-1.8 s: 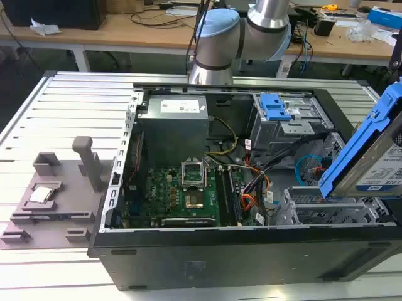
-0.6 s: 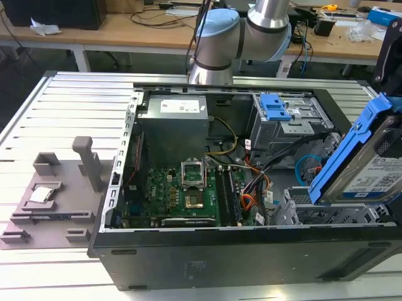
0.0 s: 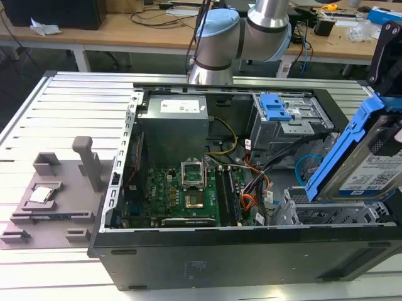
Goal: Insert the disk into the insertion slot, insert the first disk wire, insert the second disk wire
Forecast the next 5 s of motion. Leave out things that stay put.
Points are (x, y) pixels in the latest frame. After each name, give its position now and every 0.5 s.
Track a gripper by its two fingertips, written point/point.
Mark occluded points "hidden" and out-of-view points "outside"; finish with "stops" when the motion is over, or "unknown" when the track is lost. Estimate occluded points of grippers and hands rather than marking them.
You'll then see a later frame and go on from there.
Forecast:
hard disk in blue caddy: (378, 154) (372, 160) (366, 161) (362, 159) (359, 160) (357, 160) (355, 161) (352, 162) (349, 165) (346, 168) (343, 172)
gripper: (365, 131)/(378, 149) (362, 135)/(374, 153) (357, 139)/(368, 157) (350, 136)/(361, 152) (344, 137)/(354, 153) (340, 143)/(349, 159) (337, 146)/(347, 162) (339, 143)/(349, 159) (337, 145)/(346, 161) (333, 149)/(342, 165) (329, 154)/(337, 170)

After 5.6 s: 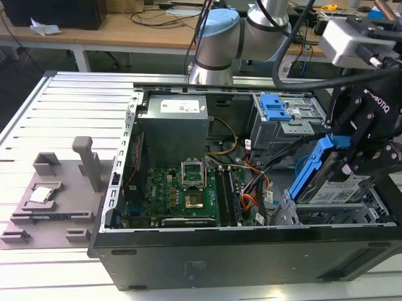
hard disk in blue caddy: (339, 177) (337, 179) (335, 181) (334, 184) (332, 186) (327, 193) (322, 201) (316, 209) stops
gripper: (325, 160)/(333, 175) (321, 166)/(328, 182) (318, 170)/(325, 185) (316, 172)/(323, 188) (316, 173)/(323, 188) (315, 171)/(324, 190) (316, 173)/(323, 188) (319, 180)/(319, 181) (320, 181)/(320, 181) (331, 181)/(332, 181) (340, 180)/(341, 181)

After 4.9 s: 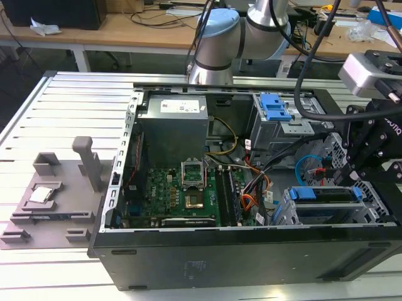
gripper: (340, 180)/(340, 181) (340, 180)/(341, 181) (340, 180)/(341, 181) (341, 180)/(341, 181) (340, 176)/(341, 177) (337, 170)/(337, 170) (332, 165)/(333, 165) (332, 165)/(332, 165) (329, 160)/(334, 170) (327, 163)/(332, 173) (326, 164)/(331, 175)

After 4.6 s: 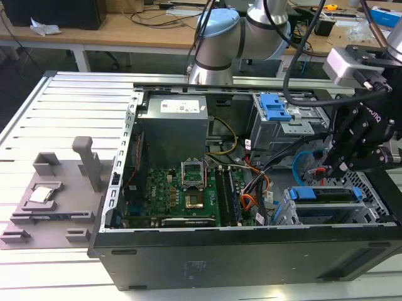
gripper: (327, 163)/(332, 173) (326, 164)/(331, 175) (326, 165)/(331, 175) (328, 169)/(329, 172) (328, 169)/(329, 172) (332, 169)/(334, 172) (333, 171)/(335, 174) (336, 177)/(338, 181) (337, 182)/(339, 186) stops

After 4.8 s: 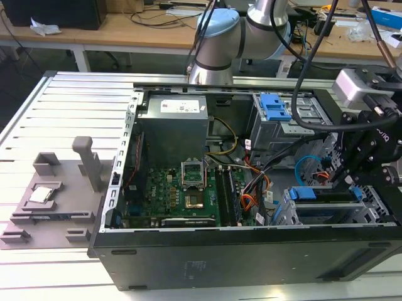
gripper: (335, 181)/(337, 184) (334, 182)/(336, 186) (333, 183)/(335, 187) (334, 185)/(335, 189) (334, 186)/(335, 189) (332, 184)/(336, 191) (335, 181)/(338, 189) (338, 177)/(342, 185) (340, 174)/(344, 182) (342, 175)/(344, 179) (346, 172)/(347, 172)

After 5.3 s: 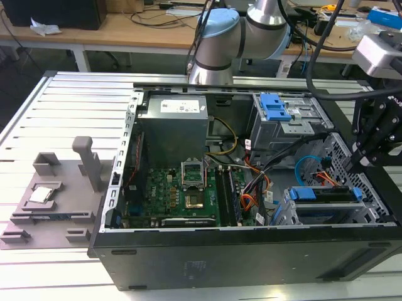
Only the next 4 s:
gripper: (350, 168)/(350, 168) (350, 168)/(350, 168) (350, 168)/(350, 168) (350, 167)/(350, 168) (347, 162)/(353, 173) (341, 157)/(347, 168) (327, 153)/(333, 163) (318, 156)/(323, 167) (318, 158)/(322, 165)

